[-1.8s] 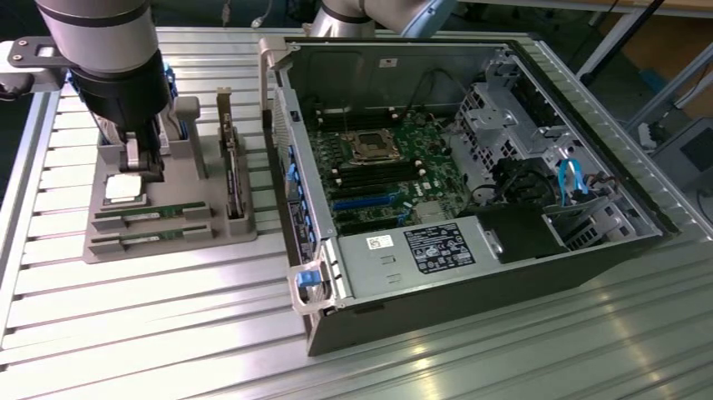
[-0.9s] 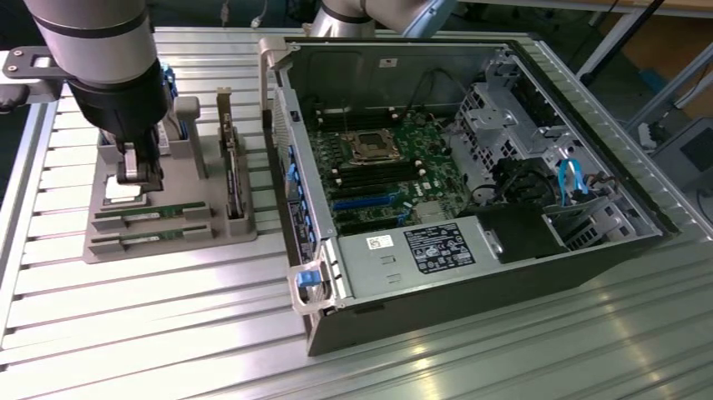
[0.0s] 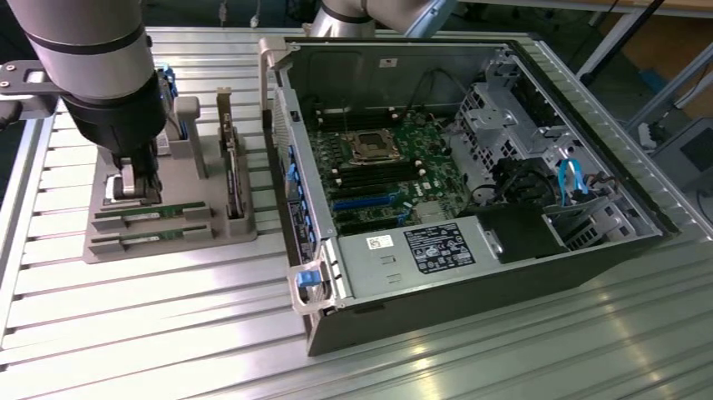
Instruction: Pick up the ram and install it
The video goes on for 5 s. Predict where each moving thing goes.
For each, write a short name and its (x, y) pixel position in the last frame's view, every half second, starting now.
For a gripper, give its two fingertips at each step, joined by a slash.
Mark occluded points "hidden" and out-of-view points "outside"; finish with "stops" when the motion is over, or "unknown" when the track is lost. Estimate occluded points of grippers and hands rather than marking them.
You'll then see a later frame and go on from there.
robot gripper: (150, 202)/(150, 194) (150, 207)/(150, 199) (149, 210)/(149, 202) (149, 211)/(149, 203) (152, 216)/(152, 208) (154, 220)/(154, 212) (156, 223)/(155, 215) (157, 225)/(156, 218) stops

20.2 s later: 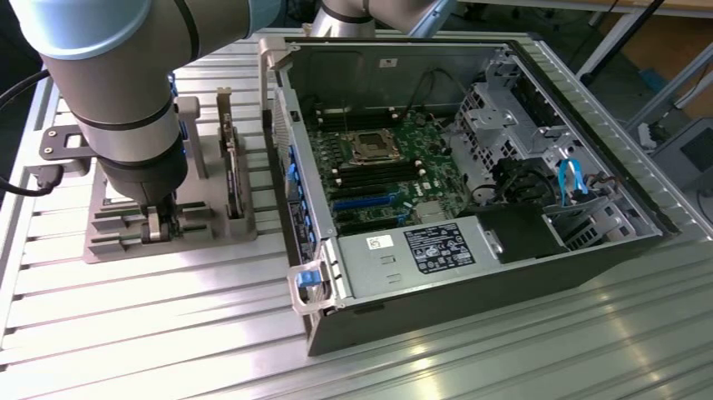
green RAM stick: (150, 236) (150, 234) (148, 232) (147, 231) (145, 228) (143, 224) (141, 220) (137, 215) (134, 211) (132, 206) (128, 200)
robot gripper: (170, 234)/(169, 230) (170, 233)/(169, 228) (169, 231)/(168, 227) (168, 229)/(167, 225) (167, 227)/(165, 222) (165, 223)/(163, 219) (162, 219)/(161, 214) (160, 213)/(159, 209) (158, 209)/(157, 204) (155, 204)/(155, 200) (152, 197)/(152, 193)

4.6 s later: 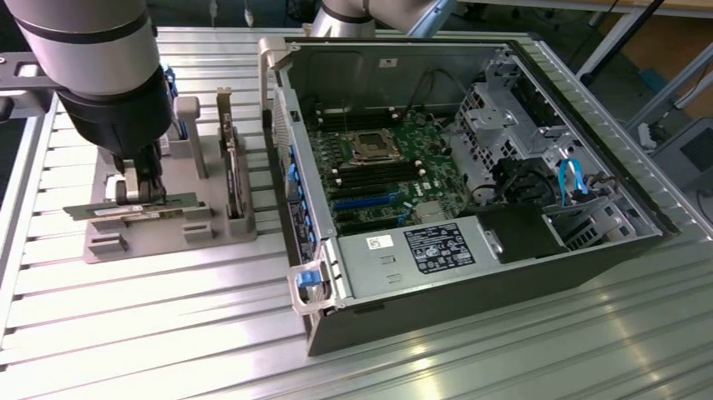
green RAM stick: (131, 206) (127, 198) (122, 191) (117, 184) (113, 177) (108, 169) (104, 161) (98, 153) (93, 146) (89, 140) (87, 138)
robot gripper: (155, 203)/(155, 199) (151, 196)/(151, 191) (147, 188)/(147, 183) (144, 181)/(144, 176) (140, 175)/(140, 170) (137, 167)/(137, 163) (133, 159)/(133, 154) (128, 149)/(128, 145) (124, 143)/(125, 138) (121, 136)/(122, 132) (120, 134)/(121, 130)

